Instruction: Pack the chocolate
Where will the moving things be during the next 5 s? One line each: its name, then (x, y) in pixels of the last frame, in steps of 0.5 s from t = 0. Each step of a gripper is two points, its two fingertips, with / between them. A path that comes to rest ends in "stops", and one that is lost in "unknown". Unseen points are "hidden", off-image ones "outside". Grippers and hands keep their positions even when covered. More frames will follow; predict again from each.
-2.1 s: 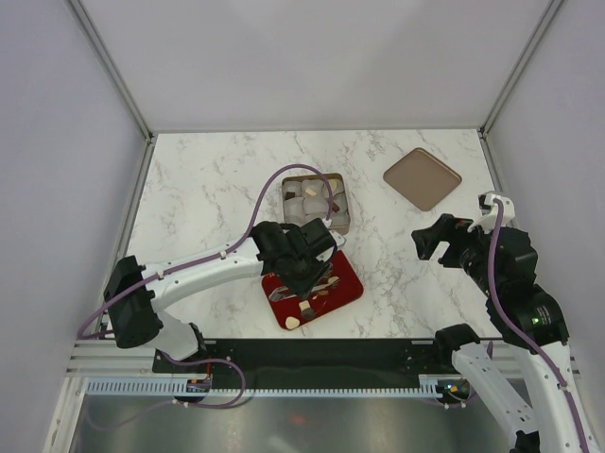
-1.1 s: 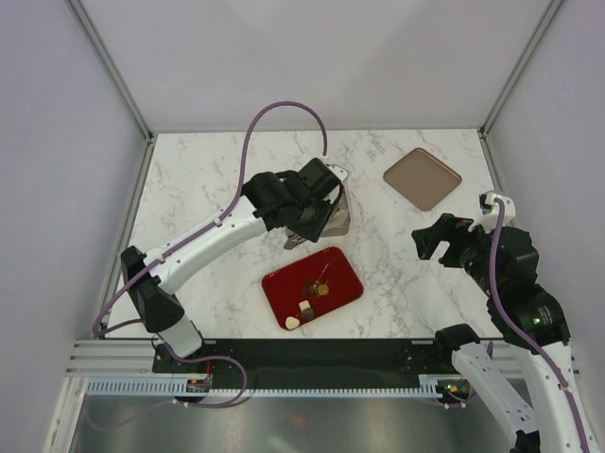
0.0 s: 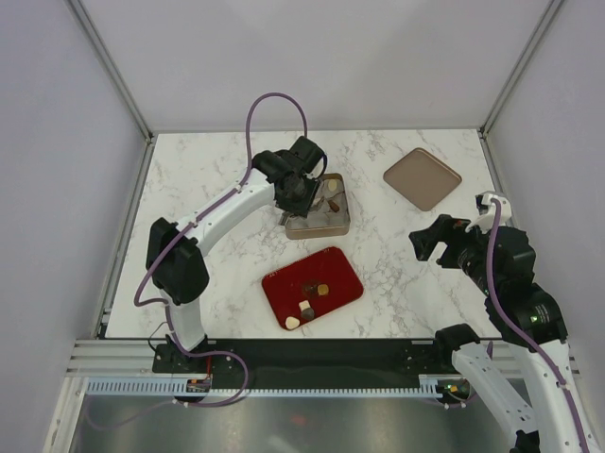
metal tongs: (306, 210) (306, 209) (295, 249) (288, 291) (288, 295) (290, 296) (296, 277) (298, 227) (287, 213) (286, 212) (284, 221)
round caramel chocolate: (322, 290) (322, 290) (322, 290) (322, 289) (322, 288) (322, 285) (325, 266) (321, 214) hidden hidden hidden
robot's left gripper: (294, 212)/(305, 216) (291, 210)/(305, 216) (288, 245)/(300, 253) (280, 285)/(292, 296) (281, 291)/(294, 302) (285, 293)/(294, 302) (294, 279)/(302, 286) (291, 225)/(300, 229) (280, 215)/(289, 218) (277, 214)/(289, 219) (274, 208)/(288, 213)

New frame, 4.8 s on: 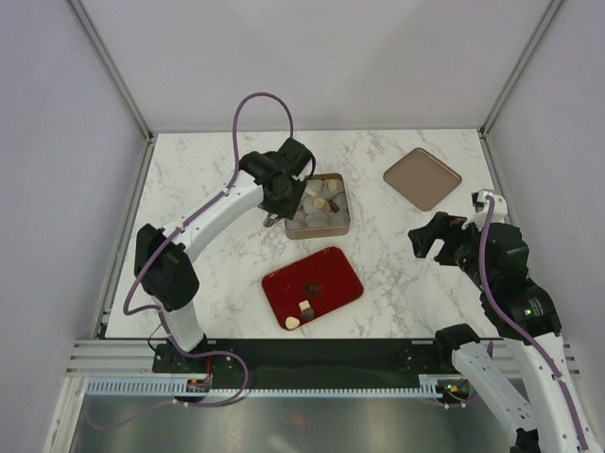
metal tongs: (285, 210) (280, 244) (281, 291) (277, 301) (274, 306) (272, 307) (272, 307) (271, 305) (276, 295) (278, 302) (280, 304)
robot's left gripper: (274, 212)/(288, 217) (274, 234)/(288, 242) (272, 284)/(285, 295) (271, 297)/(284, 309) (268, 301)/(280, 312) (265, 302)/(276, 312) (266, 301)/(278, 311) (263, 300)/(276, 312) (270, 285)/(284, 296) (272, 297)/(284, 308) (271, 301)/(282, 312)

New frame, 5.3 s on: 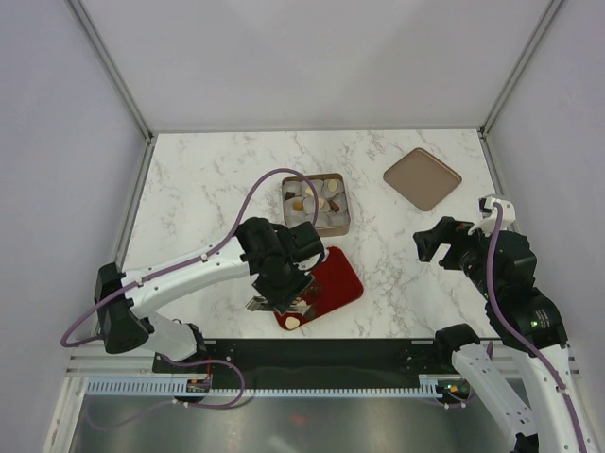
metal tongs: (281, 306) (280, 303) (282, 300) (283, 301) (281, 302) (283, 297) (293, 269) (284, 229) (286, 223) stops
square white chocolate: (302, 306) (302, 307) (302, 308) (302, 307) (302, 305) (303, 295) (315, 263) hidden hidden (298, 225) (298, 225)
robot's left gripper: (271, 301)/(283, 313) (270, 299)/(283, 311) (273, 291)/(286, 303) (274, 295)/(286, 306) (269, 298)/(281, 310) (271, 301)/(280, 309) (288, 268)/(296, 275) (274, 232)/(283, 236) (280, 225)/(289, 229) stops

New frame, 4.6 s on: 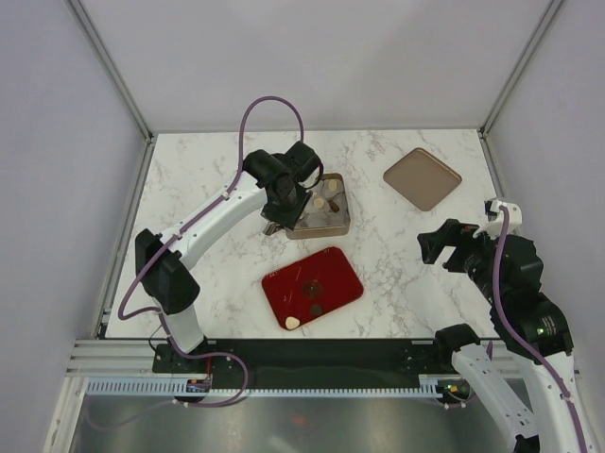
metal tongs: (286, 222) (286, 222) (284, 254) (286, 284) (286, 297) (289, 295) (289, 297) (285, 301) stops
robot's left gripper: (277, 224)/(289, 229) (275, 224)/(287, 230) (278, 257)/(290, 267) (277, 290)/(287, 300) (278, 293)/(288, 304) (281, 291)/(291, 301) (280, 294)/(290, 303) (277, 297)/(287, 307) stops

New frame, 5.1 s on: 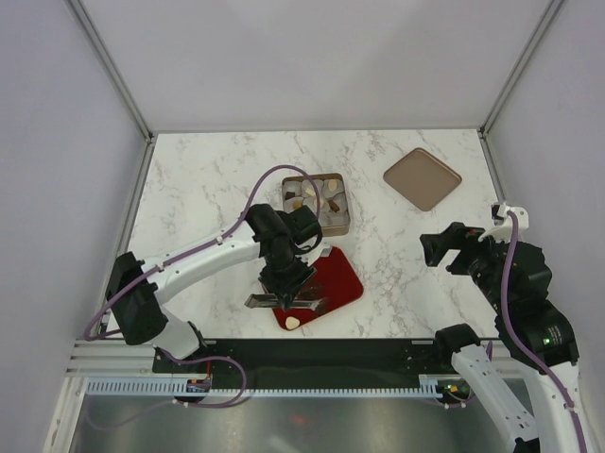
metal tongs: (284, 303) (281, 293) (283, 283) (286, 289) (290, 291) (290, 290) (294, 273) (292, 226) (297, 220) stops
dark chocolate: (320, 308) (321, 303) (321, 303) (321, 303) (321, 303) (317, 294) (320, 268) (315, 215) (316, 215) (317, 215) (317, 222)
robot's left gripper: (277, 300)/(287, 309) (272, 291)/(283, 301) (276, 280)/(287, 289) (281, 287)/(291, 296) (285, 288)/(295, 297) (283, 296)/(293, 305) (284, 287)/(292, 293) (289, 230)/(297, 235) (292, 225)/(300, 229) stops

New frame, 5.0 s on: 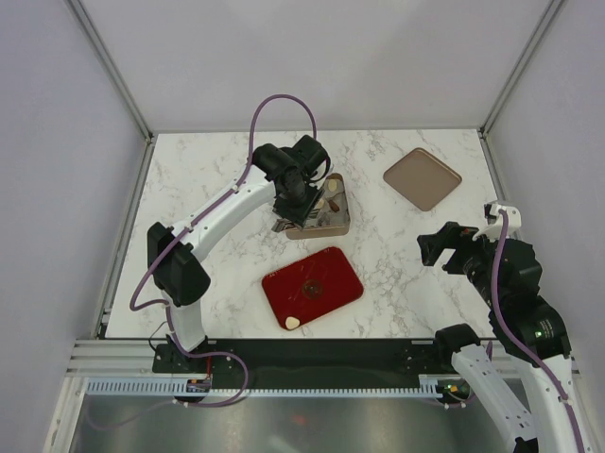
metal tongs: (298, 219) (284, 225) (268, 267) (268, 298) (266, 310) (265, 316) (266, 315) (266, 309) (267, 305) (269, 305) (271, 311)
robot's left gripper: (292, 223)/(302, 228) (282, 222)/(293, 228) (261, 267)/(272, 274) (263, 298)/(274, 307) (259, 308)/(271, 318) (258, 312)/(270, 322) (258, 313)/(270, 322) (256, 308)/(268, 317) (265, 291)/(277, 299) (263, 299)/(275, 308) (263, 308)/(276, 316)

